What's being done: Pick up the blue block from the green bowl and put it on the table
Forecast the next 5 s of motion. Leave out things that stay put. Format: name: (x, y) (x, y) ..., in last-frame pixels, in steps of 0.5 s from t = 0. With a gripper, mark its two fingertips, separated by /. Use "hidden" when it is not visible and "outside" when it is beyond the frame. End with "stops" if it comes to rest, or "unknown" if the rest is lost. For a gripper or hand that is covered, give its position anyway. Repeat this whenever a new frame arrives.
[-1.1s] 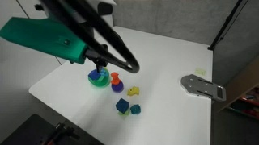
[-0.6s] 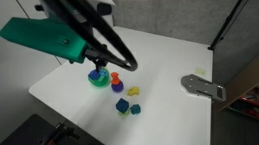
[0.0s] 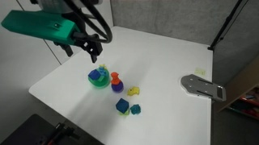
blue block: (94, 75) (94, 75) (94, 75) (94, 75) (94, 75) (94, 75) (94, 75) (94, 75) (96, 75) (97, 71) (102, 62)
gripper: (94, 63)/(72, 57) (93, 56)/(74, 53) (91, 59)/(75, 56) (92, 68)/(77, 66) (93, 72)/(80, 69) (95, 71)/(84, 68) (96, 72)/(86, 69) (97, 75)/(88, 73) (95, 75)/(93, 74) (96, 70)/(95, 70) (99, 60)/(98, 60)

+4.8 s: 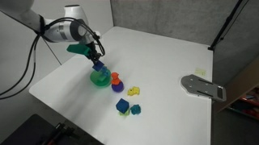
blue block: (98, 66) (107, 57) (121, 56) (134, 69) (141, 87) (143, 102) (143, 117) (145, 125) (146, 126) stops
gripper: (97, 64)/(96, 64) (105, 55)/(104, 54) (120, 54)/(119, 53) (133, 67)/(132, 66) (139, 85)/(138, 84) (142, 101)/(141, 100) (143, 108)/(141, 107) (148, 106)/(140, 98) (145, 91)/(131, 83) (128, 73)/(114, 66) (111, 60)/(96, 53)

